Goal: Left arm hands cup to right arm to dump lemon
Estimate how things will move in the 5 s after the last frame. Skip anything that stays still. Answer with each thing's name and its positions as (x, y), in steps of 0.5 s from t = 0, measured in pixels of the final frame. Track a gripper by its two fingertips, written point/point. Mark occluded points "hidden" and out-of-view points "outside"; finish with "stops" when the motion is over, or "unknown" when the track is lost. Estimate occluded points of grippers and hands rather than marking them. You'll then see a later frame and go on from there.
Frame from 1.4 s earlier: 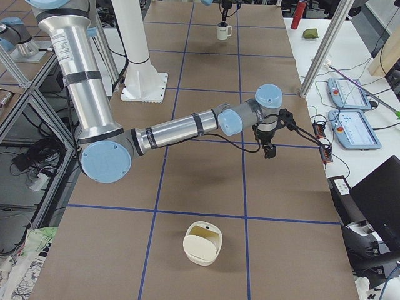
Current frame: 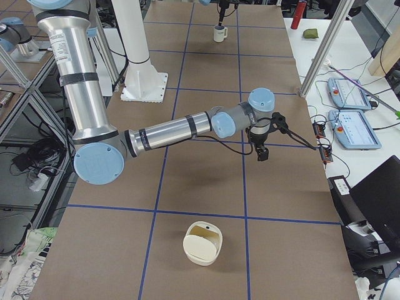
robot's left gripper: (217, 26)/(216, 30) (221, 18)/(220, 23) (228, 6)/(226, 11) (230, 3)/(229, 8) (231, 2)/(230, 8) (230, 3)/(229, 8) (230, 3)/(229, 8) (230, 3)/(229, 8) (227, 2)/(226, 8) (220, 0)/(219, 6) (221, 2)/(221, 7)
robot's right gripper: (251, 143)/(260, 160) (251, 145)/(258, 162) (249, 152)/(253, 171) (241, 160)/(247, 179) (241, 161)/(246, 181) (230, 178)/(234, 198) (223, 181)/(227, 202) (222, 184)/(225, 205) (221, 186)/(224, 207) (219, 188)/(221, 209) (222, 185)/(225, 207)

